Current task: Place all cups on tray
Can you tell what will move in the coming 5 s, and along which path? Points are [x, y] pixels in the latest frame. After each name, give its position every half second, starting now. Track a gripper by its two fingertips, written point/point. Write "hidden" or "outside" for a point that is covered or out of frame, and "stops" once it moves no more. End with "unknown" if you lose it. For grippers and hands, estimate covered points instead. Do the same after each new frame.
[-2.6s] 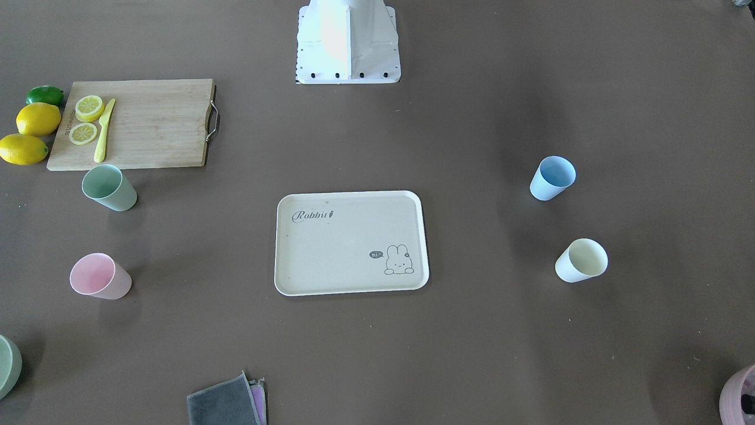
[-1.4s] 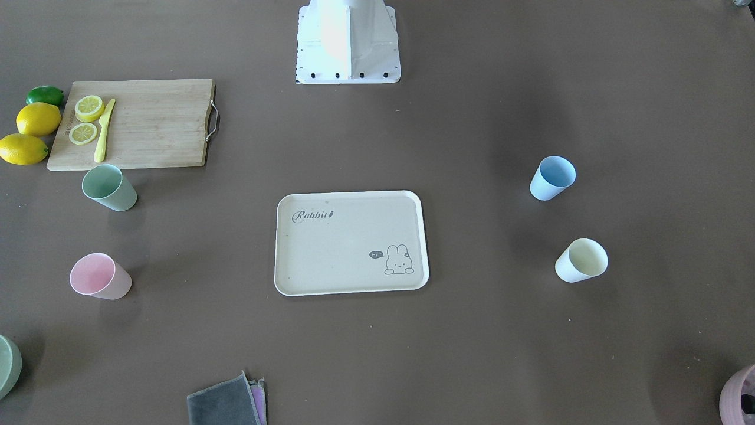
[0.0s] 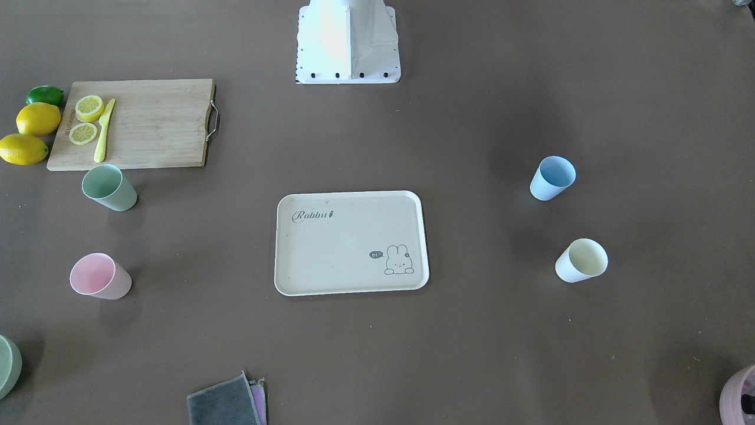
cream cup: [582, 260] [582, 260] [582, 260] [582, 260] [582, 260] [582, 260] [573, 262] [562, 265] [549, 268] [475, 263] [410, 258]
robot's left gripper: outside outside outside/[745, 178] [700, 225]/[661, 214] [652, 259]/[612, 249] [632, 269]/[591, 260] [622, 274]/[582, 266] [591, 272]/[577, 269] [560, 281]/[558, 280] [469, 271]/[467, 271] [418, 266]/[416, 266]
robot's right gripper: outside outside outside [65, 219]/[7, 228] [79, 217]/[22, 227] stops

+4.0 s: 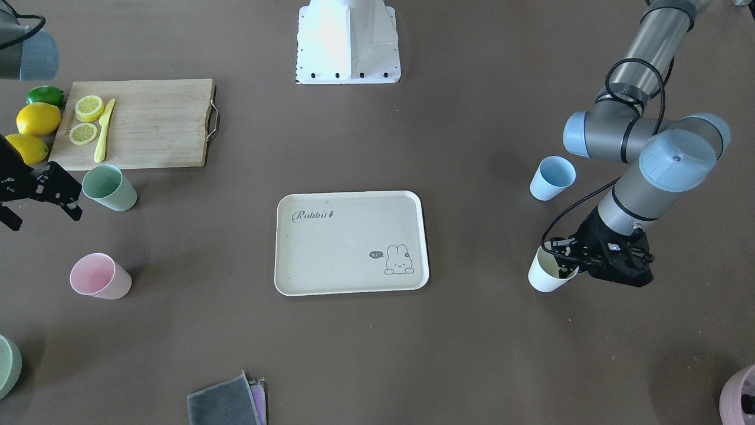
cream cup: [552, 268] [478, 263] [410, 258] [403, 257] stops
blue cup: [552, 178] [552, 178] [552, 178] [552, 178] [552, 178] [552, 178] [552, 178] [552, 178] [552, 178] [526, 180] [474, 184]
robot's left gripper: [561, 280]/[560, 280] [473, 272]/[472, 272] [419, 267]/[417, 267] [417, 265]/[401, 263] [499, 258]/[453, 250] [586, 203]/[541, 191] [610, 193]/[570, 181] [593, 188]/[555, 176] [579, 189]/[548, 180] [551, 190]/[549, 189] [507, 196]/[506, 196]

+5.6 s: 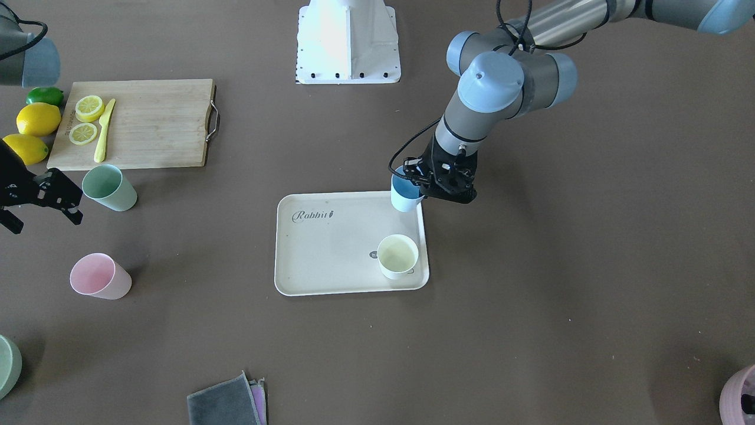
blue cup: [408, 189] [398, 196] stops
pink cup: [100, 276] [100, 276] [100, 276] [100, 276] [100, 276] [101, 276] [102, 276] [127, 275] [187, 273] [239, 267] [285, 257]
robot's left gripper: [425, 198]/[423, 197] [409, 203]/[406, 203] [429, 210]/[398, 204] [520, 233]/[476, 224] [635, 239]/[587, 224] [647, 237]/[599, 222] stops
robot's right gripper: [78, 221]/[22, 229] [78, 221]/[22, 229] [79, 224]/[23, 232] [85, 244]/[30, 251] [85, 264]/[31, 270] [96, 275]/[46, 283] [103, 275]/[65, 282] [95, 283]/[91, 283] [153, 286]/[151, 286] [250, 263]/[248, 263] [290, 255]/[287, 254]

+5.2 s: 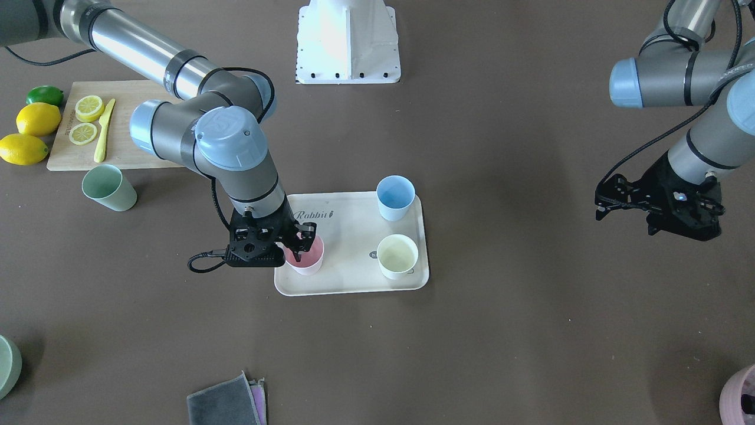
green cup: [108, 188] [108, 188] [108, 188] [108, 188] [108, 188] [108, 189] [107, 190] [169, 195] [233, 201] [282, 207] [311, 211]
robot's right gripper: [295, 260]/[280, 260] [254, 250]/[205, 254] [144, 197]/[94, 205] [94, 177]/[47, 187] [97, 189]/[54, 197] [103, 194]/[69, 201] [96, 198]/[94, 199] [135, 205]/[133, 206] [253, 210]/[251, 210] [296, 215]/[294, 215] [309, 216]/[277, 217]

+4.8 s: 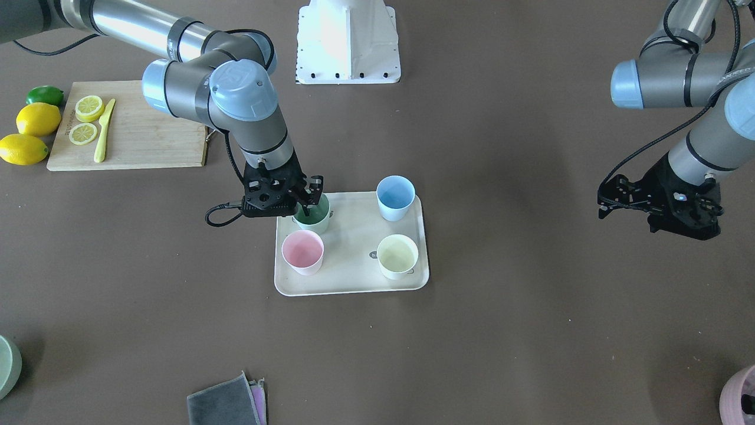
robot's left gripper: [646, 233]/[599, 220] [645, 233]/[598, 220] [652, 232]/[605, 220] outside/[712, 202] outside outside outside outside outside outside outside
robot's right gripper: [306, 215]/[286, 215] [292, 225]/[246, 228] [101, 228]/[42, 240] outside outside outside outside outside stops

